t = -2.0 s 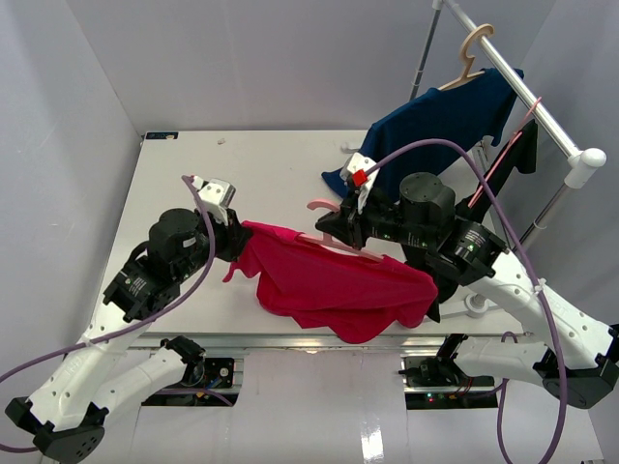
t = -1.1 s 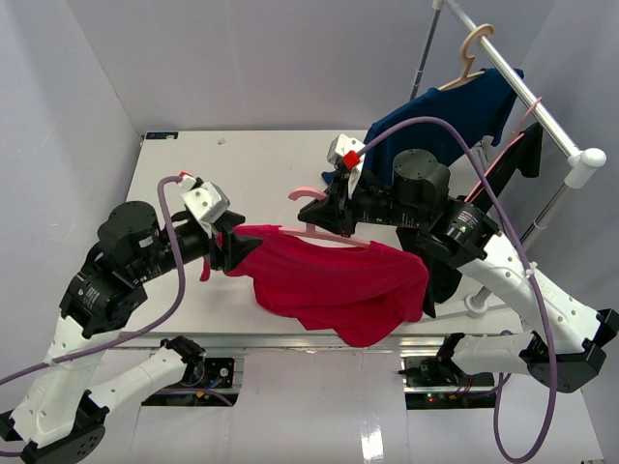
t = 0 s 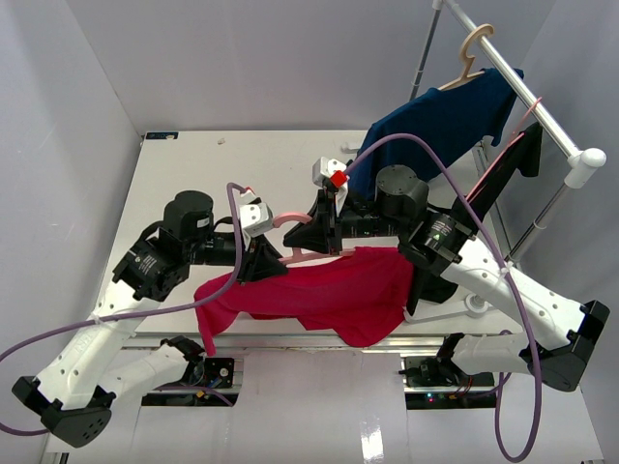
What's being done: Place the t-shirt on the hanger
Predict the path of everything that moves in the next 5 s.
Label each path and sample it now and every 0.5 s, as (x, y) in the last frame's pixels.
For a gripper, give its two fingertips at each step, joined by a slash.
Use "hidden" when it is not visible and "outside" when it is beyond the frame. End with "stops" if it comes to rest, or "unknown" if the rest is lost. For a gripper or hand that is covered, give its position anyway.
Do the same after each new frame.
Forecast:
red t-shirt: (317, 293) (320, 290) (321, 288) (318, 290) (313, 291) (316, 290) (316, 289) (310, 285) (302, 280) (298, 284) (294, 288)
thick pink plastic hanger: (296, 250) (301, 247) (307, 244) (303, 244) (300, 245) (301, 244) (300, 243) (288, 234) (271, 222) (272, 231) (273, 241)
robot's left gripper: (287, 263)/(289, 269) (279, 258)/(282, 267) (276, 257)/(279, 265) (281, 242)/(289, 261) (291, 254)/(291, 254) (286, 250)/(289, 258) (276, 247)/(280, 258) (268, 243)/(276, 259) (264, 223)/(275, 243) (261, 233)/(266, 242) (272, 248)/(272, 248)
robot's right gripper: (283, 238)/(283, 237) (287, 235)/(287, 234) (295, 230)/(295, 229) (291, 228)/(291, 227) (286, 230)/(287, 229) (288, 231)/(288, 230) (286, 228)/(287, 227) (283, 226)/(283, 225) (256, 209)/(256, 208) (246, 218)/(246, 217) (256, 231)/(256, 229)

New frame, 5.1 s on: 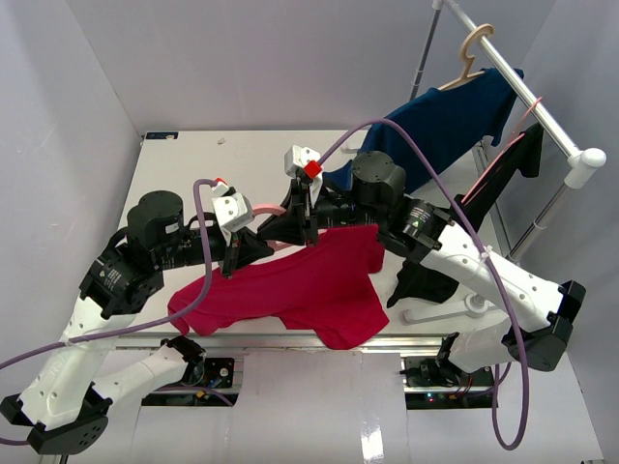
red t-shirt: (293, 289) (295, 288) (292, 289) (289, 293) (288, 294) (288, 293) (291, 289) (317, 282) (335, 277) (346, 272) (354, 272)
thick pink plastic hanger: (274, 243) (277, 240) (274, 245) (270, 251) (269, 252) (270, 249) (278, 236) (318, 226) (361, 224) (383, 220) (393, 215)
robot's left gripper: (273, 248)/(273, 248) (278, 243)/(279, 248) (277, 250)/(277, 250) (271, 260)/(271, 260) (270, 259)/(270, 259) (271, 258)/(271, 258) (264, 227)/(277, 260) (248, 207)/(275, 230) (258, 240)/(284, 246) (258, 247)/(284, 252) (262, 262)/(287, 265)
robot's right gripper: (257, 231)/(257, 229) (262, 228)/(262, 226) (265, 233)/(266, 221) (294, 248)/(295, 220) (306, 264)/(305, 237) (306, 259)/(305, 254) (312, 254)/(312, 252) (341, 257)/(342, 256) (376, 265)/(378, 264) (386, 262)/(388, 261) (406, 261)/(407, 261)

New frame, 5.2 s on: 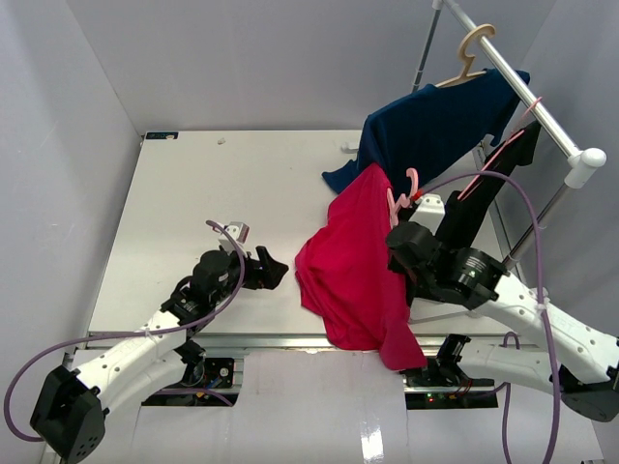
red t-shirt: (358, 272) (357, 278) (363, 286) (370, 288) (365, 287) (362, 293) (369, 299) (374, 300) (366, 286) (365, 278) (367, 266)
thick pink plastic hanger: (399, 213) (398, 222) (408, 238) (421, 245) (405, 237) (390, 237) (400, 247) (410, 248) (405, 220) (405, 207) (398, 189)
robot's right gripper: (391, 249)/(393, 249) (382, 259)/(384, 259) (402, 281)/(404, 281) (419, 289)/(421, 290) (406, 283)/(408, 283) (389, 276)/(391, 275) (402, 296)/(404, 295) (415, 291)/(418, 291) (402, 258)/(404, 258) (399, 251)/(401, 251) (374, 223)/(376, 224)

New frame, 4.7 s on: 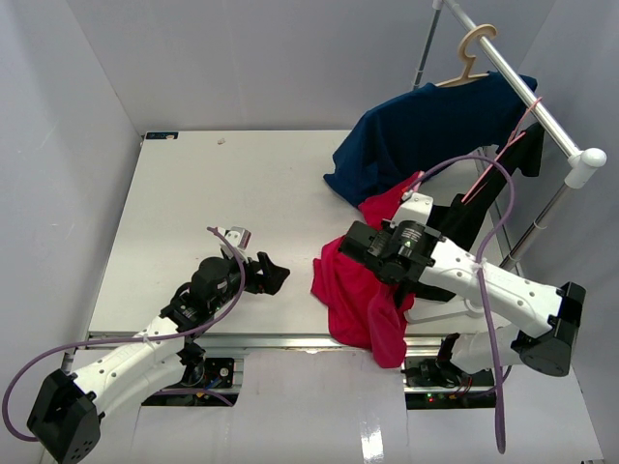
red t-shirt: (368, 277) (366, 256) (372, 250) (378, 245) (391, 235) (397, 223) (411, 200) (426, 187) (430, 187) stops
thick pink plastic hanger: (407, 209) (391, 171) (403, 165) (416, 164) (446, 158) (452, 128) (471, 105) (494, 96) (501, 98) stops
robot's left gripper: (264, 263)/(288, 270) (266, 264)/(290, 271) (268, 265)/(292, 273) (269, 267)/(292, 274) (269, 270)/(292, 277) (271, 267)/(294, 275) (273, 268)/(295, 277) stops
robot's right gripper: (395, 249)/(396, 249) (375, 205)/(377, 206) (389, 194)/(391, 196) (373, 202)/(375, 203) (411, 202)/(413, 203) (411, 160)/(413, 162) (428, 143)/(429, 144) (452, 131)/(454, 132) (459, 134)/(460, 136) (463, 134)/(465, 136) (449, 122)/(471, 144)

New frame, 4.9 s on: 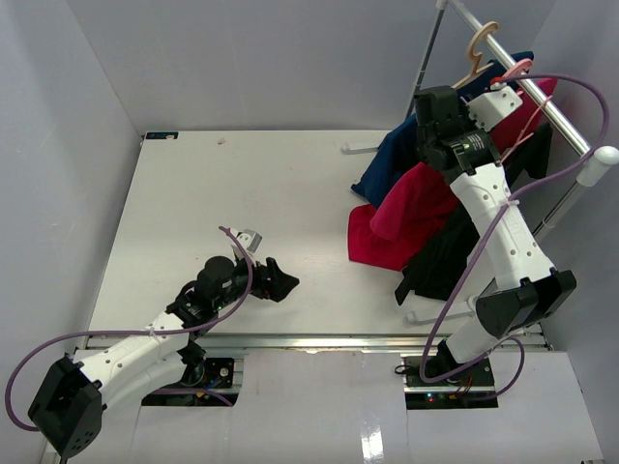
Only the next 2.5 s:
robot's right gripper: (457, 127)/(467, 138) (450, 115)/(483, 139) (397, 163)/(431, 169) (368, 236)/(395, 224) (345, 281)/(368, 261) (334, 284)/(359, 263)

